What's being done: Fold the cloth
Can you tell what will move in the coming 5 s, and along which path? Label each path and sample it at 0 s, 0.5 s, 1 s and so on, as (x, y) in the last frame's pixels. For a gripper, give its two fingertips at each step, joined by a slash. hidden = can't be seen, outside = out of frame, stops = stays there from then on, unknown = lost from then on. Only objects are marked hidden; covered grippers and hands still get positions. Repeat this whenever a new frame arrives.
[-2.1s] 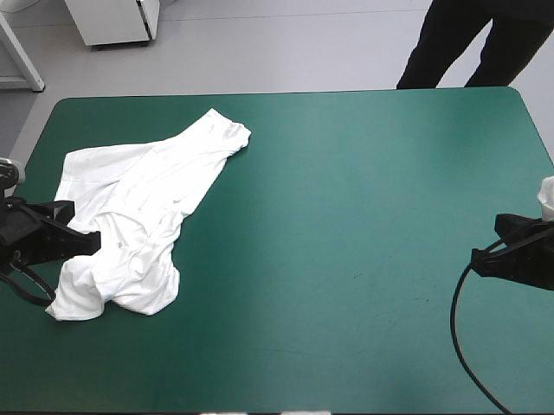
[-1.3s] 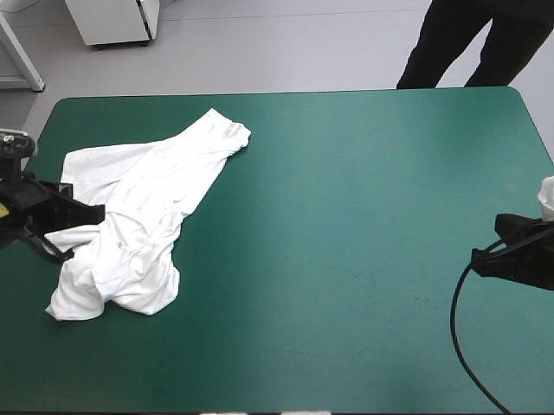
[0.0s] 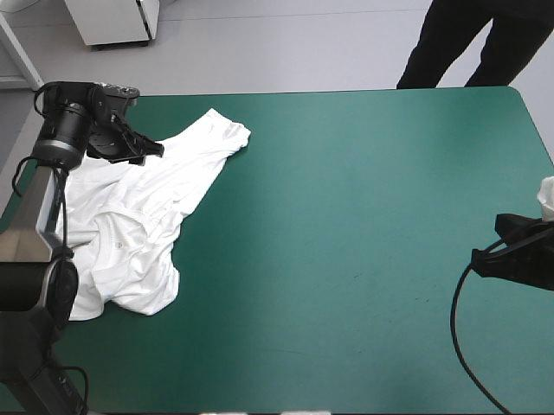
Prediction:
white T-shirt: (136, 213) (136, 213) (193, 222) (251, 232) (309, 241) (321, 251) (333, 261) (342, 269) stops
left gripper: (111, 160)/(140, 163) (129, 187)/(155, 190) (196, 208)/(216, 210) (265, 228)/(277, 231) (333, 249)/(338, 252) (333, 227)/(348, 236) (330, 205)/(356, 219) (316, 191)/(350, 208) (257, 210)/(287, 221) (197, 229)/(224, 234) (196, 233)/(222, 237)

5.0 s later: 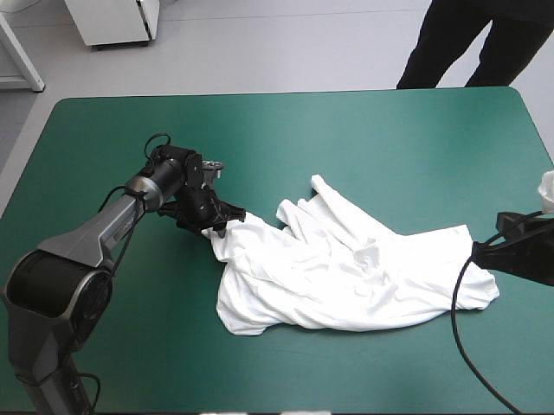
white T-shirt: (342, 269) (342, 269) (342, 269) (342, 269) (342, 269) (342, 269) (330, 251) (322, 203) (332, 164) (319, 198) (329, 237)
left gripper: (197, 233)/(222, 237) (215, 236)/(221, 238) (215, 236)/(221, 238) (215, 236)/(221, 238) (215, 236)/(221, 238) (214, 235)/(221, 236) (201, 178)/(207, 180) (150, 108)/(158, 110) (90, 46)/(98, 48) outside (135, 43)/(143, 44)
right gripper: (499, 220)/(506, 219) (500, 233)/(519, 231) (476, 238)/(507, 243) (472, 262)/(502, 268) (470, 271)/(490, 275) (470, 277)/(477, 278) (483, 236)/(489, 237) (514, 151)/(521, 151) (549, 88)/(552, 88) outside (515, 44)/(522, 44)

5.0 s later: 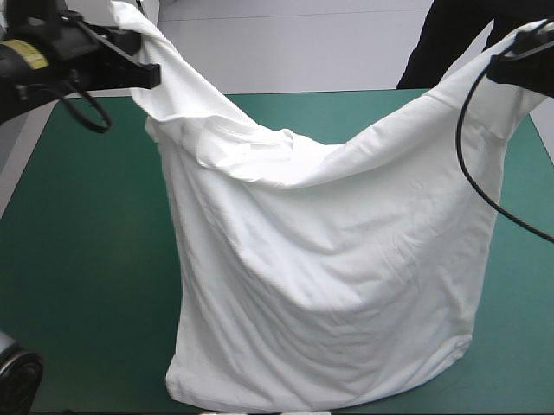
white T-shirt: (329, 237) (331, 246) (328, 254) stops
left gripper: (132, 40)/(139, 41) (191, 91)/(198, 94) (213, 129)/(219, 132) (210, 150)/(216, 153) (198, 135)/(225, 139) (149, 200)/(182, 201) (139, 288)/(176, 288) (154, 342)/(187, 345) (163, 358)/(189, 361) (171, 363)/(188, 365) (180, 362)/(186, 364)
right gripper: (518, 41)/(525, 41) (463, 94)/(470, 96) (440, 124)/(446, 126) (425, 152)/(433, 153) (436, 140)/(464, 144) (471, 141)/(503, 150) (453, 186)/(486, 191) (453, 187)/(487, 193) (448, 187)/(482, 193) (449, 196)/(483, 201) (459, 220)/(493, 225)

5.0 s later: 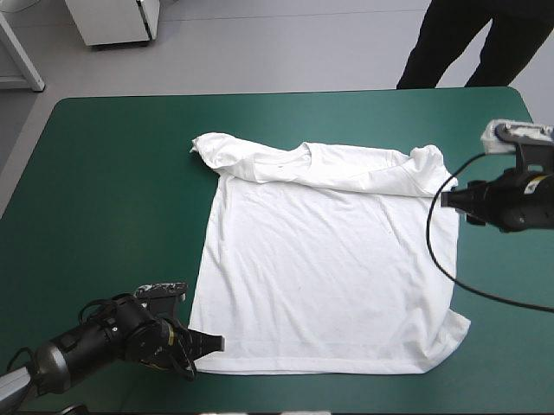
white T-shirt: (328, 258) (328, 258) (328, 258) (328, 255) (327, 248) (321, 198) (311, 163) (301, 157) (296, 163) (291, 164) (274, 49)
left gripper: (180, 362)/(186, 364) (180, 362)/(186, 364) (180, 362)/(186, 364) (182, 348)/(188, 349) (186, 315)/(192, 316) (155, 195)/(162, 196) (112, 51)/(120, 53) (89, 0)/(98, 0) outside outside outside
right gripper: (459, 214)/(493, 220) (460, 310)/(493, 314) (455, 327)/(482, 332) (450, 322)/(465, 324) (447, 301)/(455, 302) (474, 183)/(481, 184) (505, 55)/(513, 55) (537, 0)/(544, 0) outside outside outside

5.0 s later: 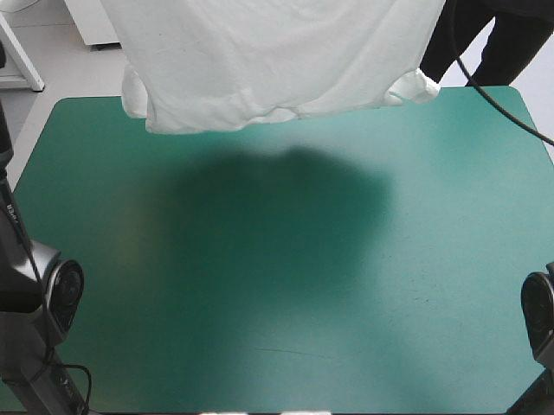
white T-shirt: (273, 39) (287, 100) (285, 125) (283, 150) (281, 178) (281, 226) (282, 230) stops
left gripper: outside (168, 11)/(175, 13) (170, 97)/(177, 99) (172, 184)/(178, 187) (171, 274)/(177, 277) (153, 365)/(159, 366) (148, 368)/(157, 369) (117, 284)/(146, 283) (134, 230)/(166, 231) (146, 216)/(174, 219) (152, 214)/(175, 218)
right gripper: outside (410, 32)/(417, 32) (403, 104)/(410, 104) (397, 177)/(403, 178) (395, 254)/(401, 255) (424, 341)/(431, 342) (427, 348)/(436, 349) (436, 270)/(466, 273) (425, 239)/(459, 242) (425, 233)/(457, 236) (430, 231)/(461, 234)

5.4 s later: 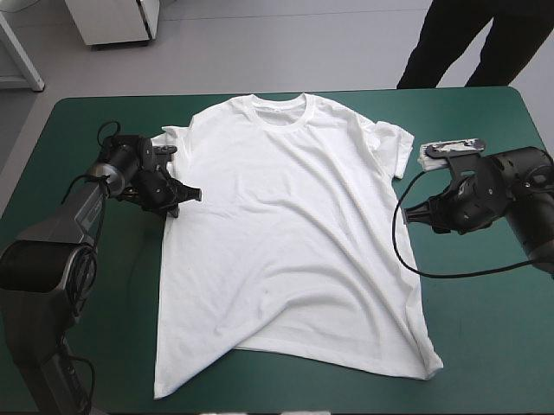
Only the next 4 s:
white T-shirt: (284, 234) (284, 234) (284, 234) (284, 234) (285, 234) (291, 231) (297, 181) (295, 156) (286, 135)
left gripper: (158, 213)/(176, 216) (166, 213)/(175, 216) (171, 213)/(177, 215) (176, 213)/(182, 215) (177, 213)/(183, 214) (167, 167)/(173, 169) (136, 104)/(142, 106) (119, 69)/(126, 71) (134, 38)/(141, 40)
right gripper: (435, 230)/(465, 233) (413, 195)/(441, 199) (400, 190)/(424, 193) (392, 203)/(411, 204) (391, 206)/(399, 207) (403, 158)/(409, 159) (424, 90)/(431, 91) (446, 60)/(453, 60) (430, 37)/(437, 37)

